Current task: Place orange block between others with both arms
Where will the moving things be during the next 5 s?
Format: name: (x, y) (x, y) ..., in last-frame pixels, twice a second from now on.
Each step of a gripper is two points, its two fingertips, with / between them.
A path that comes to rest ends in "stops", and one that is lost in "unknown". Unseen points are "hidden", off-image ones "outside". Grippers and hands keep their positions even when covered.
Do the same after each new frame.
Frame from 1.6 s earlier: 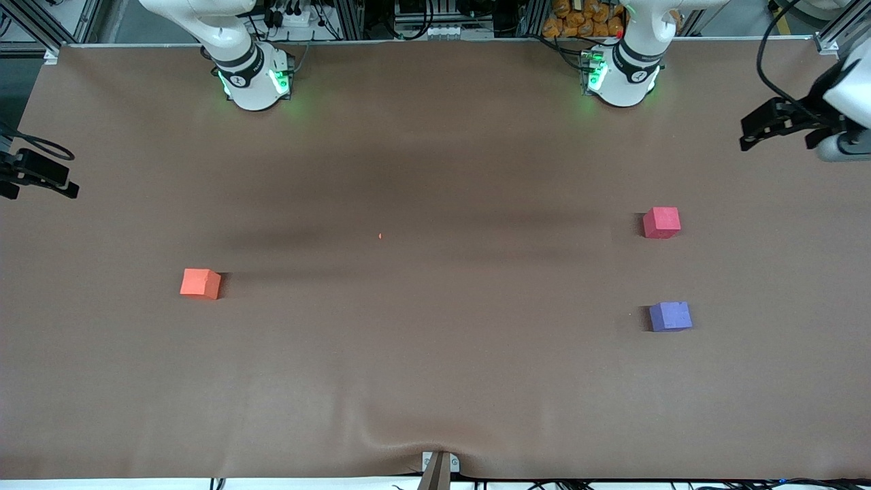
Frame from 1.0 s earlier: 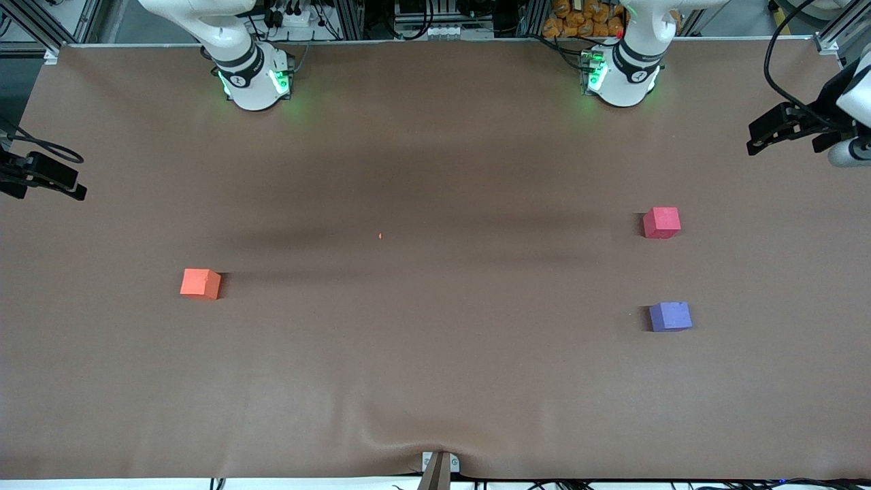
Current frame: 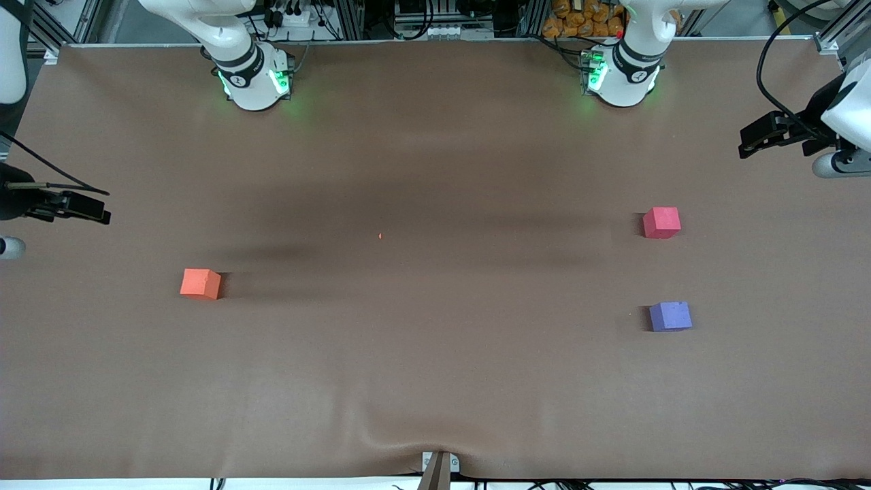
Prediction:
robot's right gripper: (56, 217)/(107, 219) (89, 233)/(135, 235) (125, 245)/(167, 247) (153, 247)/(194, 250) (188, 260)/(224, 262) (170, 269)/(206, 273) (156, 278)/(193, 283) (168, 276)/(203, 282) (181, 274)/(217, 274) (178, 273)/(208, 273) (191, 278)/(220, 277)

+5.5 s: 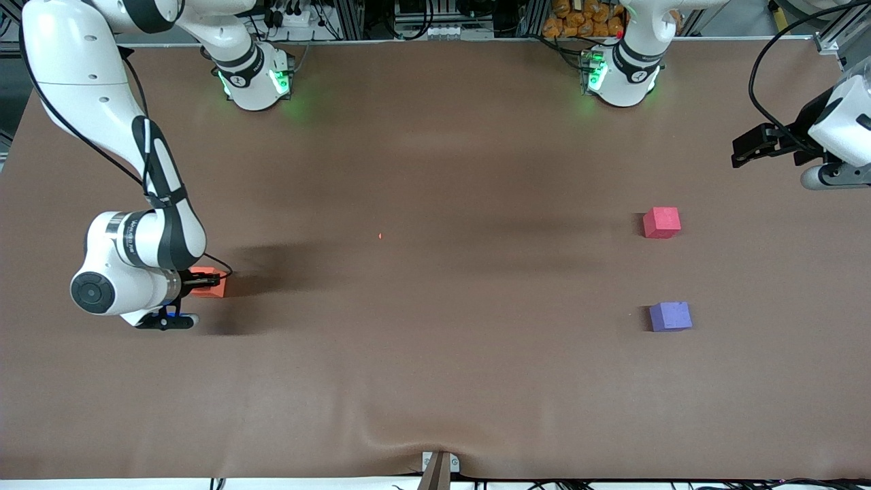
orange block: (207, 282) (267, 278) (369, 242) (399, 238) stops
robot's left gripper: (736, 163)/(793, 160) (735, 163)/(792, 160) (735, 163)/(792, 161) (735, 163)/(792, 161) (734, 163)/(791, 161) (732, 166)/(789, 163) (732, 167)/(788, 165) (723, 172)/(779, 171) (684, 183)/(737, 186) (531, 212)/(580, 216) (410, 225)/(452, 225)
robot's right gripper: (197, 278)/(216, 277) (256, 273)/(275, 271) (357, 234)/(376, 233) (394, 228)/(413, 228) (384, 239)/(420, 241) (312, 268)/(350, 267) (236, 274)/(271, 267) (158, 256)/(204, 247) (77, 245)/(130, 241) (20, 219)/(78, 219) (14, 192)/(73, 191)

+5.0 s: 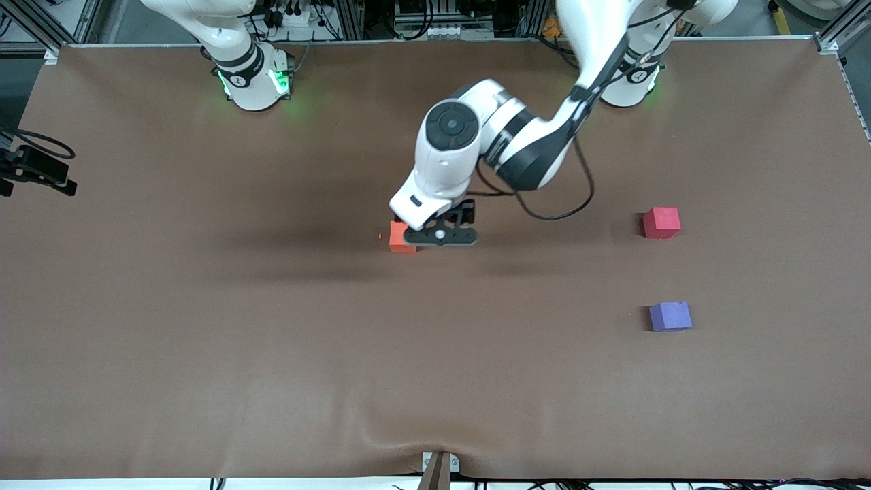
orange block: (403, 235) (403, 235) (403, 235) hidden hidden hidden (577, 270) (648, 266) (691, 272) (676, 275) (672, 274)
robot's left gripper: (410, 224)/(452, 225) (387, 234)/(425, 236) (386, 234)/(422, 236) (384, 235)/(419, 235) (393, 237)/(417, 237) (406, 252)/(427, 250) (529, 263)/(556, 259) (646, 268)/(671, 266) (680, 275)/(702, 274) (664, 277)/(684, 276) (660, 276)/(681, 275)
robot's right gripper: (14, 192)/(73, 191) (12, 186)/(68, 186) (4, 175)/(60, 175) (17, 179)/(71, 181) (22, 180)/(81, 181) (24, 180)/(82, 181) (35, 180)/(89, 180) (41, 178)/(93, 178) (46, 178)/(101, 177) stops

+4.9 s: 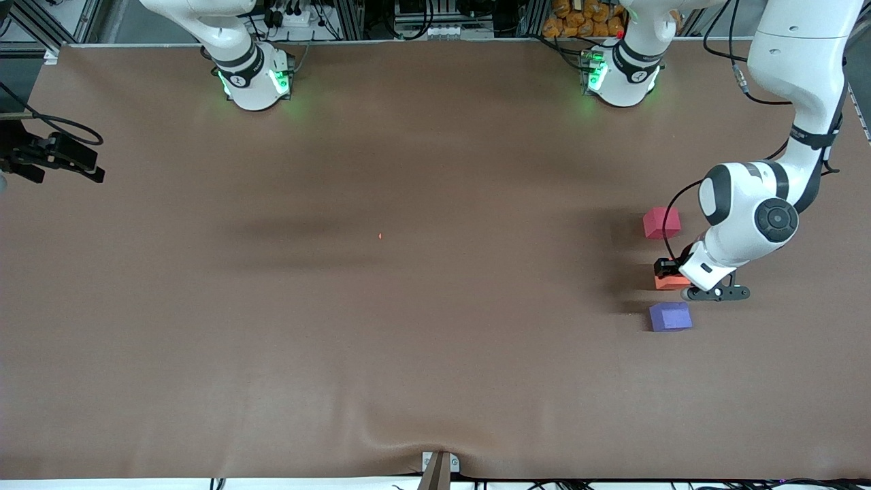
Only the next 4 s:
robot's left gripper: (661, 276)/(681, 275) (658, 274)/(678, 275) (651, 273)/(673, 274) (650, 277)/(686, 280) (694, 273)/(737, 275) (749, 252)/(801, 256) (767, 210)/(825, 210) (772, 178)/(833, 178) (728, 151)/(786, 153)

